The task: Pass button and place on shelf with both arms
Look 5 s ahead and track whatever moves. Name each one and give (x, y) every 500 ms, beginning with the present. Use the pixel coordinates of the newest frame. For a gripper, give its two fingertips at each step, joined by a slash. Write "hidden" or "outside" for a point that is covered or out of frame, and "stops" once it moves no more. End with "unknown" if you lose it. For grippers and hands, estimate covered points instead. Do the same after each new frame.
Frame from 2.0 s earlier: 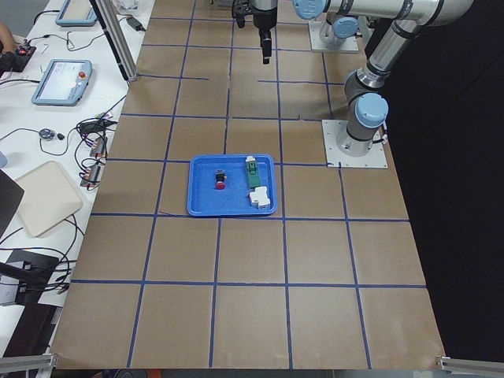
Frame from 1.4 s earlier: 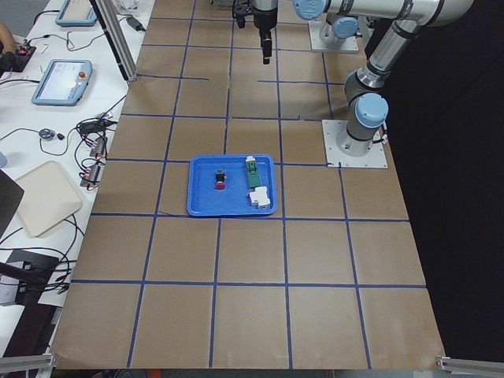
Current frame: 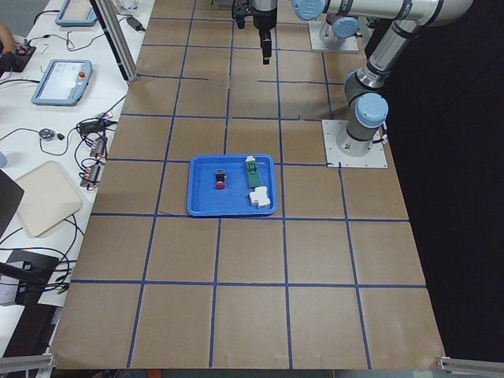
robot's left gripper: (266, 65)/(263, 50) (265, 66)/(262, 51) (254, 79)/(246, 64) (248, 119)/(228, 105) (240, 147)/(216, 137) (234, 163)/(210, 158) (233, 175)/(210, 173) (228, 182)/(206, 181) stops

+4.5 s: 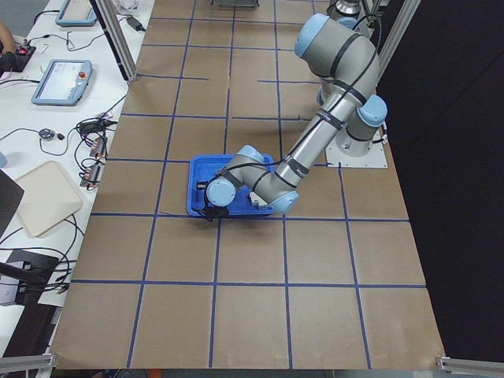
robot's left gripper: (228, 185)/(206, 184) (229, 185)/(207, 183) (230, 186)/(209, 183) (231, 184)/(212, 182) (229, 182)/(218, 181) (225, 172)/(216, 171) (219, 134)/(210, 132) (220, 78)/(211, 78) (228, 46)/(219, 46) (233, 30)/(225, 29) (237, 20)/(229, 18)

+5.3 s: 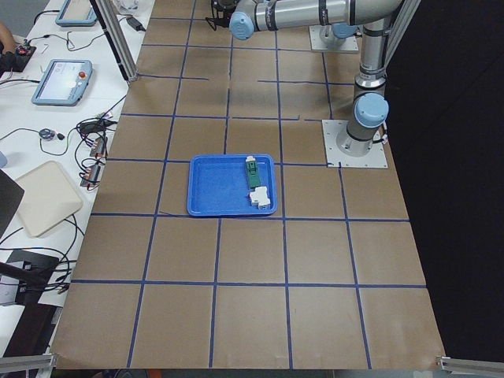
robot's left gripper: (237, 17)/(229, 16) (238, 16)/(230, 15) (238, 15)/(230, 13) (240, 14)/(232, 13) (241, 14)/(232, 13) (241, 13)/(233, 12) (241, 13)/(233, 12) (245, 12)/(229, 10) (242, 19)/(221, 15) (227, 60)/(208, 50) (237, 74)/(227, 60)
robot's right gripper: outside (245, 1)/(225, 1) (244, 5)/(224, 4) (244, 6)/(225, 6) (245, 8)/(226, 8) (241, 10)/(232, 10) (241, 10)/(232, 10) (240, 9)/(231, 10) (235, 3)/(227, 2) outside outside

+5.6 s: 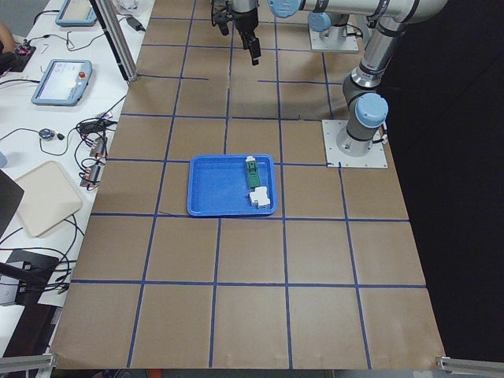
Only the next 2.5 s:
robot's left gripper: (257, 67)/(249, 53) (259, 75)/(254, 62) (258, 70)/(258, 54) (260, 70)/(260, 53) stops

